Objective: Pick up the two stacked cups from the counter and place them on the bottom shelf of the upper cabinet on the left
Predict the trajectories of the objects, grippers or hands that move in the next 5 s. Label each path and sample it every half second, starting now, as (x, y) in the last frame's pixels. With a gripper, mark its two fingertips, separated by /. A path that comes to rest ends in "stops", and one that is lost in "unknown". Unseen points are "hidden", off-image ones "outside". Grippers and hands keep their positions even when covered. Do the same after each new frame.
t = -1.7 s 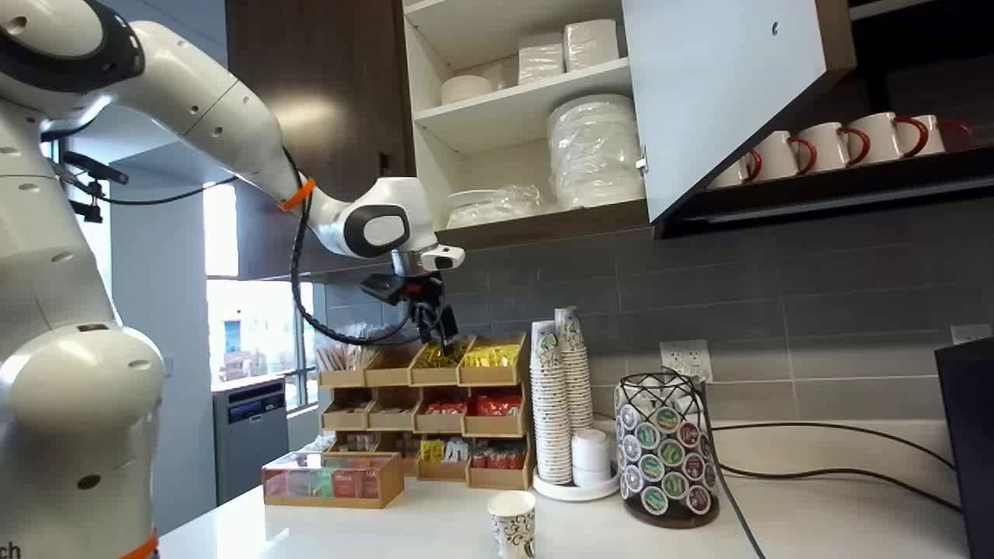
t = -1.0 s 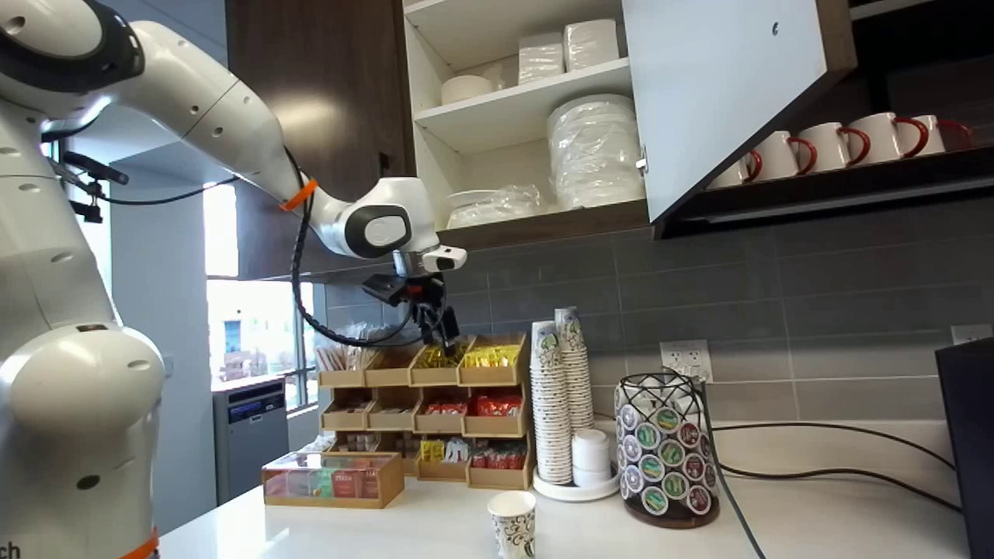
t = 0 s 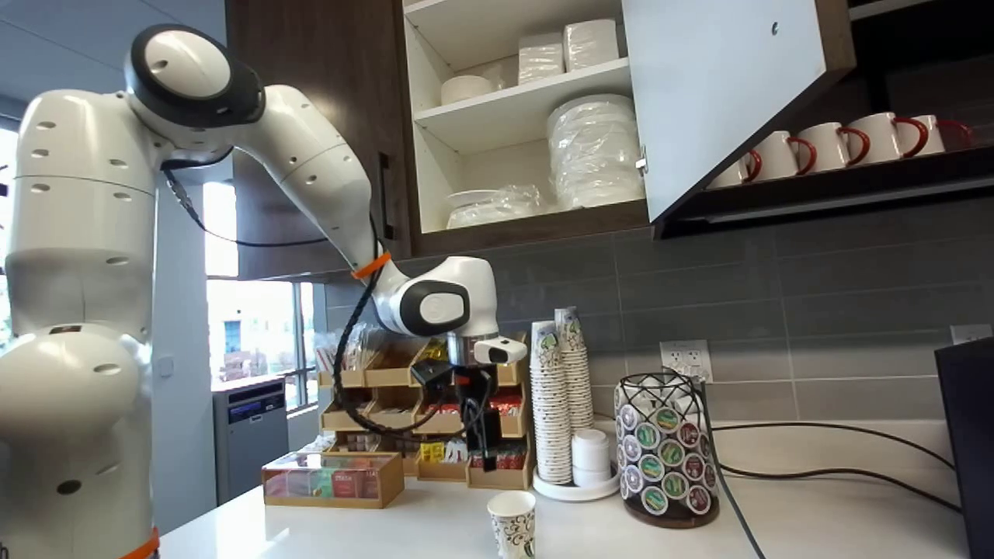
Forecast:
gripper: (491, 469)/(474, 451) (511, 507)/(495, 484) (529, 537)/(513, 510) outside/(525, 531) (521, 553)/(510, 519) (512, 525)/(498, 491) (519, 518)/(500, 486) (522, 508)/(505, 476) (522, 509)/(509, 477) (510, 503)/(505, 471) (494, 511)/(504, 481)

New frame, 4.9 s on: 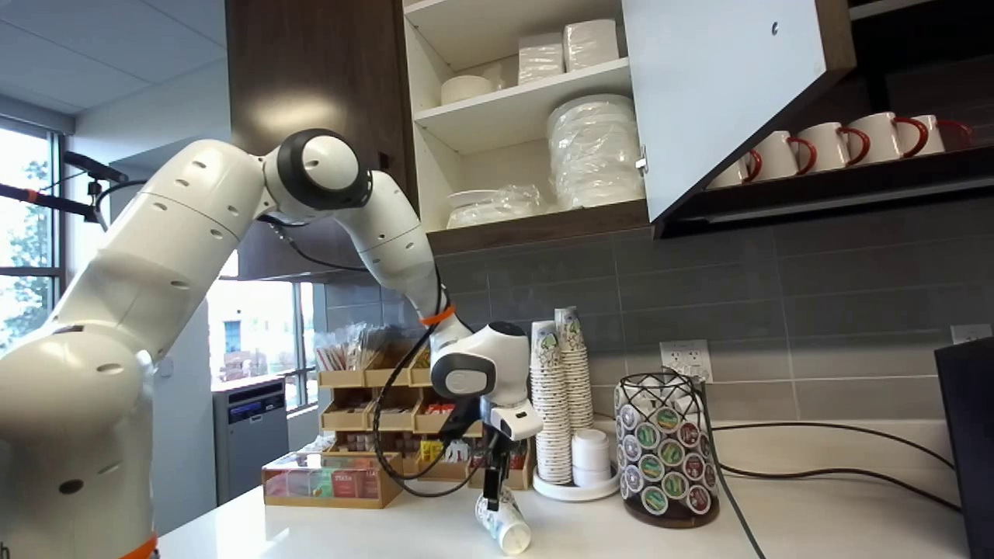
stacked patterned paper cups: (502, 520) (502, 520) (502, 520) (503, 520) (504, 520) (507, 519) (512, 511) (514, 486) (512, 469) (517, 421) (525, 358)
gripper: (494, 509)/(502, 479) (491, 521)/(515, 494) (490, 519)/(520, 496) (495, 528)/(527, 506) (499, 538)/(532, 517) (501, 541)/(533, 523) (516, 533)/(535, 519) (528, 499)/(540, 485) (528, 471)/(536, 459) (550, 430)/(552, 421) (550, 340)/(544, 339)

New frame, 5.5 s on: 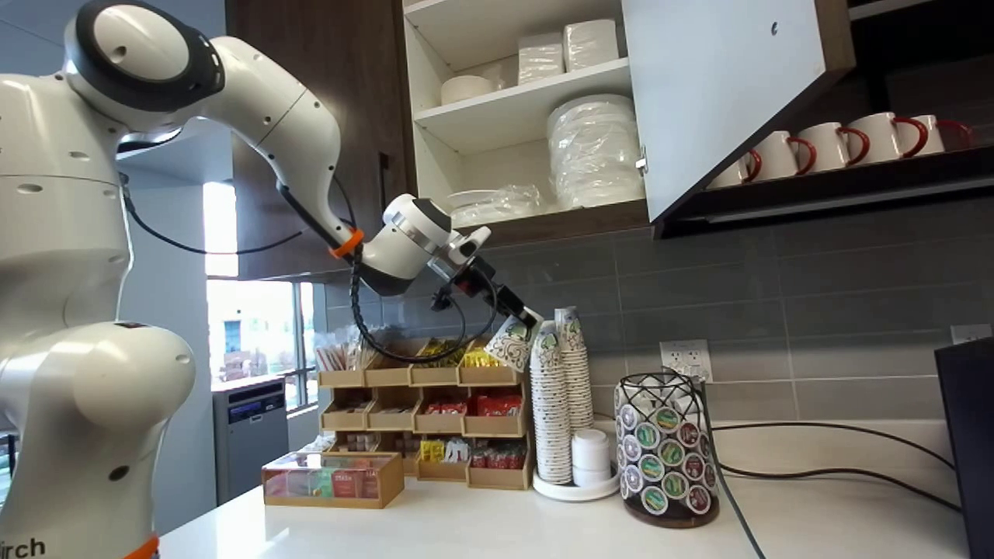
stacked patterned paper cups: (514, 340) (513, 309) (505, 278) (498, 249) (500, 235) (501, 205) (510, 179) (521, 175) (532, 179) (539, 184) (543, 188)
gripper: (534, 324)/(526, 325) (531, 292)/(522, 297) (524, 257)/(514, 266) (514, 229)/(503, 241) (515, 210)/(503, 223) (512, 187)/(500, 201) (519, 150)/(506, 166) (529, 156)/(514, 169) (543, 157)/(527, 170) (551, 169)/(535, 180) (554, 169)/(538, 180)

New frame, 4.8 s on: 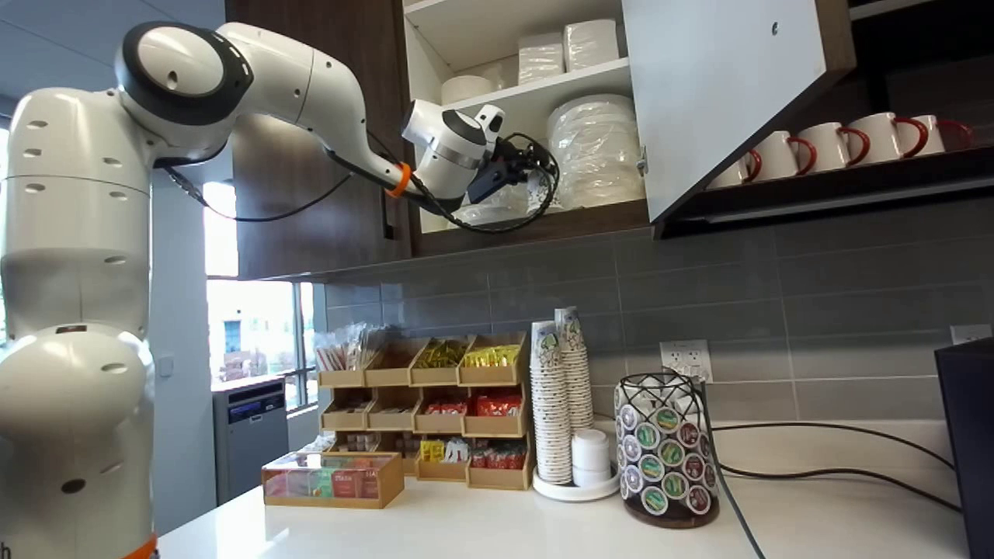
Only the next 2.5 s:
gripper: (553, 171)/(537, 182) (557, 168)/(537, 182) (555, 156)/(531, 173) (539, 125)/(517, 146) (507, 118)/(489, 145) (483, 118)/(463, 144)

